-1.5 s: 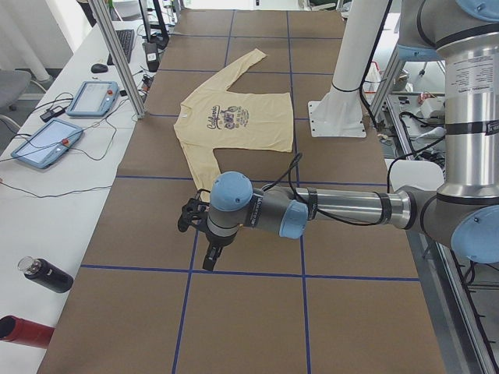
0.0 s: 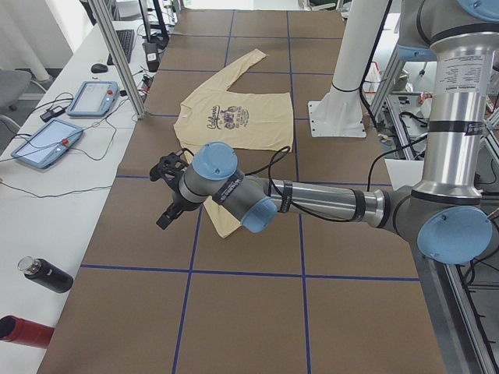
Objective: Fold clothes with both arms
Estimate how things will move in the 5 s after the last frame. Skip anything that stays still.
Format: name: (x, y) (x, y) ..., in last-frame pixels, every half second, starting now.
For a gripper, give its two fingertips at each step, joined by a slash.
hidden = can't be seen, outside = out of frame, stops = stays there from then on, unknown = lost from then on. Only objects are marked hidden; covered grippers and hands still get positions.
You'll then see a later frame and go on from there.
robot's right gripper: outside (243, 19)/(242, 13) (250, 42)/(251, 36) (252, 50)/(252, 45) (253, 53)/(254, 48) (254, 54)/(254, 50) (254, 53)/(254, 52) (248, 49)/(248, 49) (223, 51)/(223, 51) (211, 68)/(211, 68) (207, 97)/(208, 97)

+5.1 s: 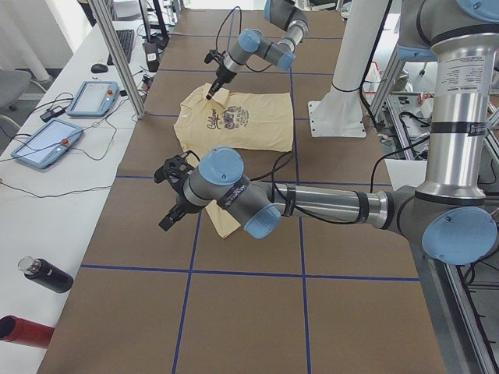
robot's left gripper: (166, 224)/(187, 204) (167, 225)/(188, 205) (169, 229)/(190, 209) (183, 218)/(203, 200) (203, 217)/(221, 201) (214, 219)/(229, 204) (230, 220)/(243, 206) (236, 223)/(247, 212) (235, 225)/(245, 214) (234, 226)/(242, 218) (239, 224)/(239, 224)
robot's right gripper: (208, 105)/(208, 105) (206, 115)/(206, 115) (197, 114)/(205, 106) (197, 91)/(204, 81) (215, 59)/(217, 51) (234, 34)/(232, 26) (243, 26)/(240, 19) stops

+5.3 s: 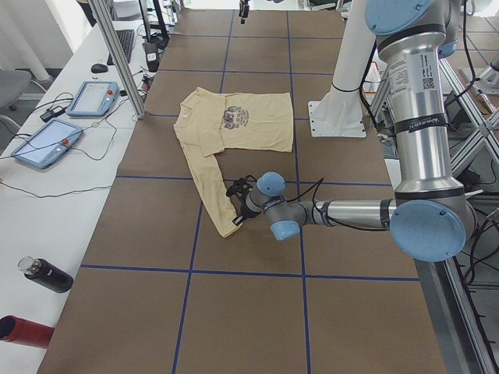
yellow long-sleeve shirt: (228, 135) (228, 131) (229, 128) (230, 125) (231, 123) stops
robot's left gripper: (238, 221)/(238, 221) (215, 188)/(215, 188) (193, 128)/(193, 128) (200, 85)/(200, 85) (215, 78)/(216, 78) (220, 74)/(222, 65) (223, 89)/(229, 78) (236, 117)/(245, 105) (258, 135)/(263, 120) (286, 149)/(287, 134) (291, 153)/(292, 145)
robot's right gripper: (242, 25)/(240, 18) (242, 25)/(240, 18) (242, 25)/(240, 18) (242, 25)/(240, 18) (242, 25)/(240, 18) (242, 25)/(240, 18) (238, 28)/(237, 22) (246, 47)/(247, 41) (273, 69)/(274, 62) (284, 73)/(286, 66) (285, 74)/(286, 66)

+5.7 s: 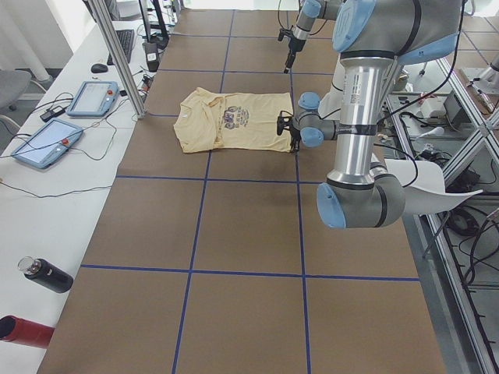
robot's left gripper: (291, 152)/(291, 146) (291, 153)/(291, 148) (290, 149)/(290, 149) (289, 147)/(289, 147) (289, 146)/(289, 145) (289, 145)/(289, 145) (289, 145)/(289, 145) (289, 145)/(289, 145) (289, 144)/(289, 144) (289, 143)/(289, 142) (297, 124)/(297, 123)
robot's right gripper: (285, 74)/(286, 66) (285, 74)/(286, 67) (286, 75)/(287, 68) (285, 81)/(287, 73) (287, 92)/(288, 85) (289, 95)/(290, 90) (288, 95)/(289, 92) (287, 95)/(288, 92) (287, 97)/(287, 95) (286, 96)/(286, 96) (286, 82)/(286, 82)

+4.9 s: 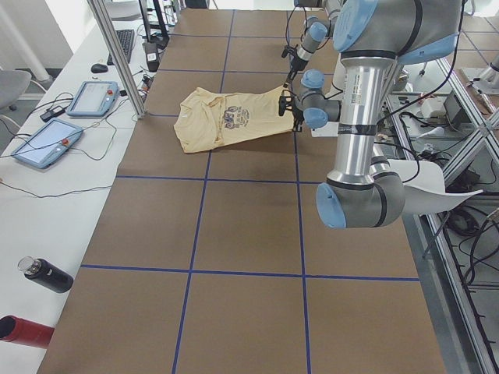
yellow long-sleeve shirt: (232, 118) (239, 119) (246, 121) (250, 122) (244, 125) stops
robot's left gripper: (294, 130)/(294, 130) (309, 103)/(309, 103) (300, 105)/(300, 105) (257, 118)/(257, 118) (242, 126)/(242, 126) (232, 140)/(232, 140) (227, 148)/(228, 148) (224, 149)/(224, 148) (222, 144)/(228, 133) (249, 146)/(253, 131) (267, 148)/(269, 134)
robot's right gripper: (284, 87)/(284, 87) (300, 59)/(300, 59) (293, 58)/(293, 58) (259, 72)/(259, 72) (237, 75)/(237, 75) (229, 84)/(229, 84) (224, 88)/(224, 88) (220, 89)/(220, 89) (216, 85)/(221, 78) (222, 76)/(226, 68) (223, 76)/(226, 68)

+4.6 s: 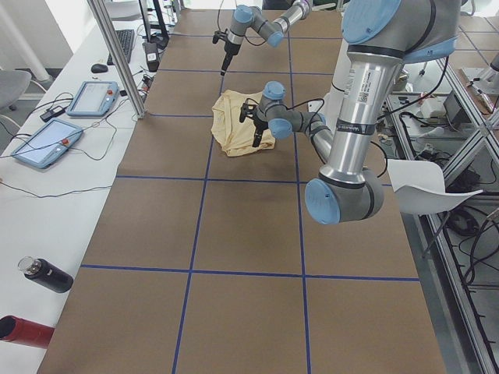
yellow long-sleeve shirt: (243, 123) (243, 123) (243, 123) (240, 125) (228, 130) (216, 136) (210, 141) (207, 144) stops
robot's left gripper: (255, 147)/(258, 132) (268, 148)/(270, 135) (270, 148)/(271, 138) (270, 145)/(270, 144) (244, 154)/(245, 153) (189, 159)/(189, 158) (166, 157)/(168, 155) (170, 160)/(181, 149) stops
robot's right gripper: (222, 76)/(226, 68) (223, 76)/(226, 68) (223, 76)/(226, 68) (223, 76)/(226, 68) (224, 77)/(227, 69) (225, 79)/(229, 71) (227, 85)/(231, 77) (221, 107)/(228, 99) (226, 119)/(230, 113) stops

